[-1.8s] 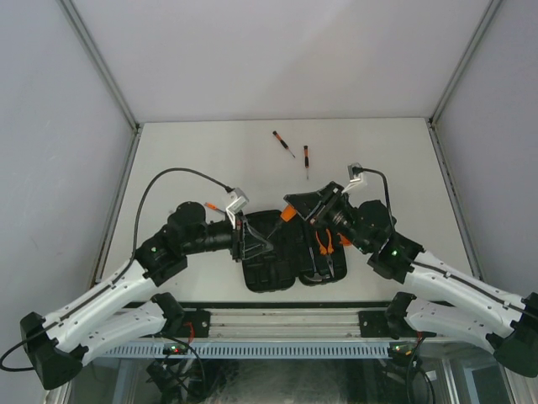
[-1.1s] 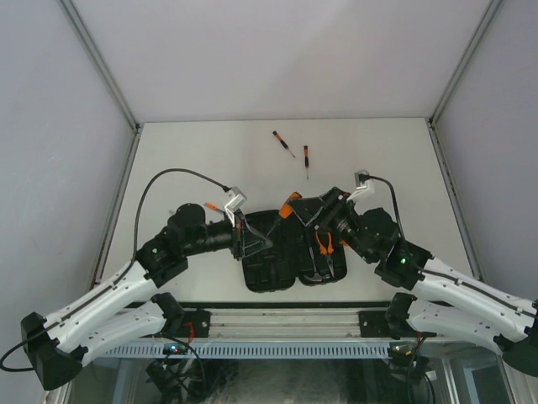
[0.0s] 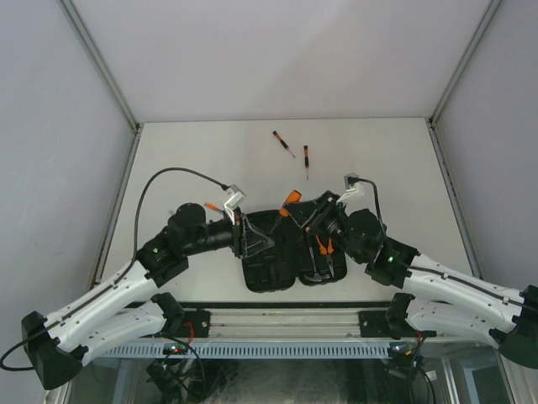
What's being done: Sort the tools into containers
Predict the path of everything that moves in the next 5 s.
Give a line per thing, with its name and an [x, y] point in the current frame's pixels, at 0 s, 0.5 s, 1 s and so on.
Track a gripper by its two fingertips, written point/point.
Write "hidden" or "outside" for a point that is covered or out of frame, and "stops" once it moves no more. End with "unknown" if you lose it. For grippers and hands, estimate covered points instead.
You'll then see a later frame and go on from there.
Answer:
black tool case: [294, 248] [294, 248] [294, 248] [296, 248] [302, 248] [307, 252] stops
large orange-handled screwdriver: [281, 216] [295, 224] [309, 232] [313, 235] [318, 235] [327, 235] [327, 237] [315, 238] [301, 240] [291, 239] [293, 240]
orange-handled pliers: [326, 250] [326, 250] [326, 250] [328, 251] [335, 253] [340, 255] stops
claw hammer: [312, 255] [312, 255] [312, 255] [314, 255] [321, 257] [325, 258] stops
robot's left gripper: [271, 237]/[274, 241] [253, 228]/[259, 229] [239, 241]/[248, 241] [241, 243]/[248, 243] [251, 244]/[256, 244] [254, 244]/[260, 244] [237, 232]/[248, 232] [230, 232]/[243, 233] [223, 223]/[242, 222] [210, 222]/[232, 221] [206, 224]/[229, 223]
robot's right gripper: [287, 204]/[290, 205] [302, 218]/[307, 218] [307, 225]/[313, 225] [308, 227]/[313, 227] [313, 227]/[318, 227] [326, 226]/[332, 227] [325, 231]/[331, 231] [314, 235]/[319, 235] [299, 229]/[305, 229] [288, 227]/[294, 226] [291, 226]/[297, 225]

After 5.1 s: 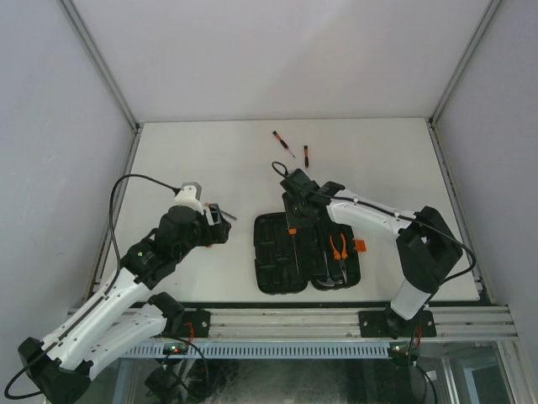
robot's left gripper: [205, 225]/[228, 224] [206, 226]/[229, 225] [206, 227]/[229, 226] [206, 228]/[229, 227] [206, 229]/[229, 229] [227, 232]/[247, 231] [242, 238]/[258, 238] [254, 234]/[265, 233] [259, 234]/[261, 234] [252, 246]/[254, 245] [250, 250]/[257, 248]
robot's right gripper: [291, 225]/[296, 224] [290, 225]/[295, 224] [291, 227]/[296, 226] [290, 227]/[297, 226] [291, 223]/[301, 222] [295, 220]/[303, 218] [306, 231]/[313, 230] [311, 232]/[318, 232] stops

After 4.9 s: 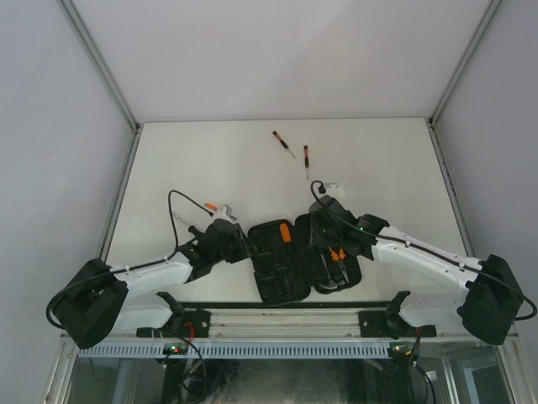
robot's right gripper: [311, 236]/[318, 236] [310, 236]/[317, 236] [306, 239]/[312, 238] [294, 240]/[298, 239] [289, 242]/[292, 242] [288, 241]/[289, 241] [288, 239]/[290, 239] [284, 229]/[287, 229] [289, 239]/[295, 238] [286, 240]/[293, 238] [284, 243]/[290, 241]

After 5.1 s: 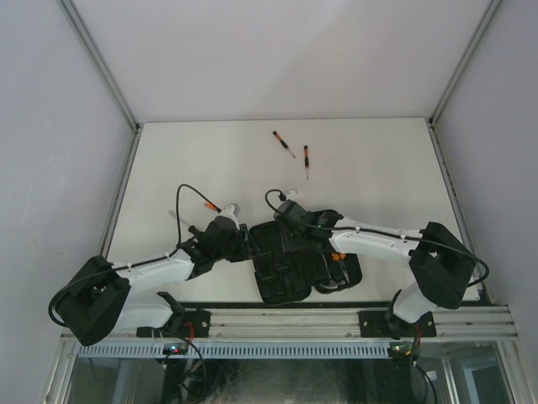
robot's right gripper: [285, 242]/[290, 241] [289, 244]/[292, 243] [290, 245]/[291, 245] [290, 247]/[291, 247] [291, 250]/[292, 249] [291, 251]/[292, 250] [287, 247]/[292, 246] [294, 246]/[295, 246] [294, 248]/[294, 248] [293, 249]/[293, 249] [293, 253]/[293, 253]

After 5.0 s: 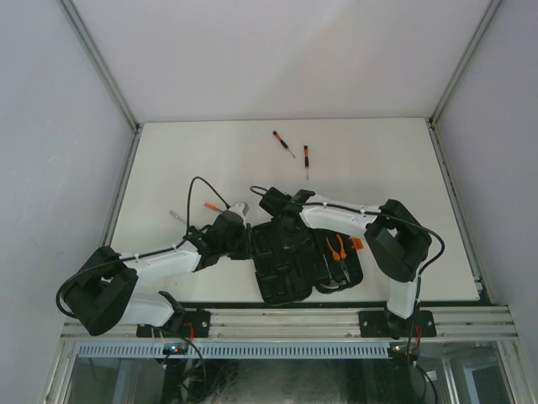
robot's right gripper: [293, 253]/[293, 253] [293, 253]/[293, 253] [293, 255]/[293, 255] [294, 257]/[294, 257] [288, 253]/[294, 251] [289, 249]/[297, 247] [292, 242]/[296, 241] [298, 245]/[299, 244] stops

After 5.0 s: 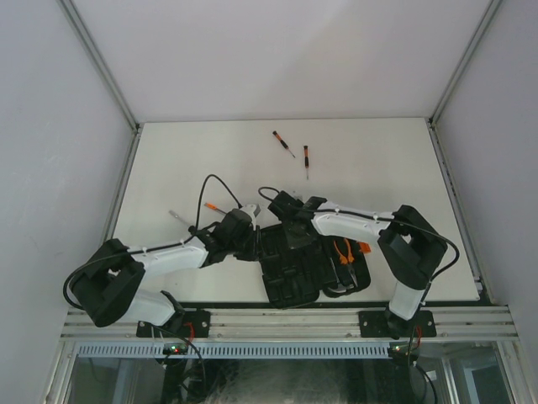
orange-handled pliers: [346, 258] [346, 258] [346, 258] [346, 258] [346, 258] [346, 258] [345, 260] [340, 264] [339, 267] [345, 264] [355, 253]
robot's left gripper: [262, 255]/[265, 255] [256, 250]/[263, 251] [258, 233]/[264, 233] [288, 233]/[292, 234] [291, 237]/[296, 238] [291, 238]/[295, 239] [292, 238]/[295, 239] [293, 237]/[294, 238] [293, 237]/[294, 237] [288, 241]/[289, 241] [282, 239]/[287, 240]
robot's right gripper: [296, 248]/[297, 248] [291, 236]/[298, 234] [310, 269]/[314, 269] [309, 275]/[310, 275] [306, 274]/[308, 274] [306, 276]/[307, 276] [305, 277]/[305, 277] [301, 278]/[301, 278] [298, 279]/[298, 279] [306, 274]/[308, 275] [314, 267]/[322, 266]

